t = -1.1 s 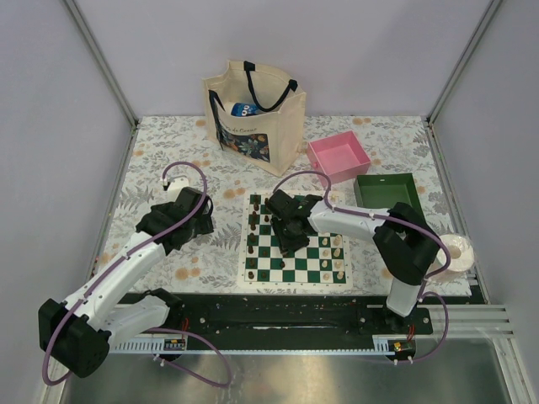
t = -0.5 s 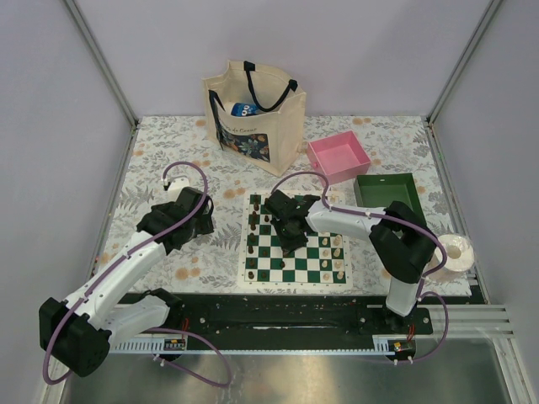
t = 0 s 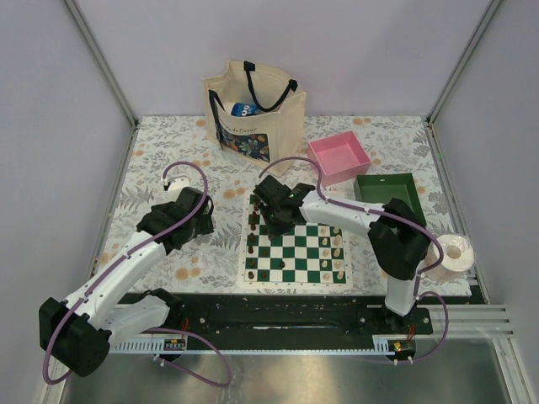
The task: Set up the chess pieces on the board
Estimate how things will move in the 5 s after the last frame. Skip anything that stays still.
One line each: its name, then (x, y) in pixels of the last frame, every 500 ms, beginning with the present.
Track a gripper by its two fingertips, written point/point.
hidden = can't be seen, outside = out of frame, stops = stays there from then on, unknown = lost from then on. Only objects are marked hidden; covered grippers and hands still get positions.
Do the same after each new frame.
robot's right gripper: (271, 236)/(273, 236) (266, 239)/(269, 238) (265, 240)/(268, 239) (263, 241)/(269, 239) (264, 231)/(274, 228) (280, 258)/(291, 254) (279, 252)/(301, 243) (278, 234)/(306, 227) (274, 262)/(293, 256) (279, 266)/(291, 261) (280, 265)/(288, 262)

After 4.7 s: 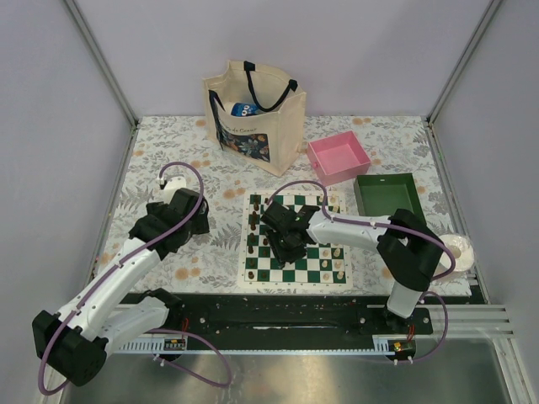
black chess pawn: (282, 264) (282, 264) (277, 260) (269, 260) (266, 263) stops
robot's right gripper: (279, 265)/(289, 261) (281, 265)/(287, 263) (280, 263)/(282, 262) (268, 261)/(270, 260) (267, 265)/(269, 264) (265, 263)/(268, 262) (265, 264)/(268, 262) (263, 263)/(270, 260) (261, 254)/(272, 249) (282, 236)/(304, 228) (370, 196)/(399, 206)

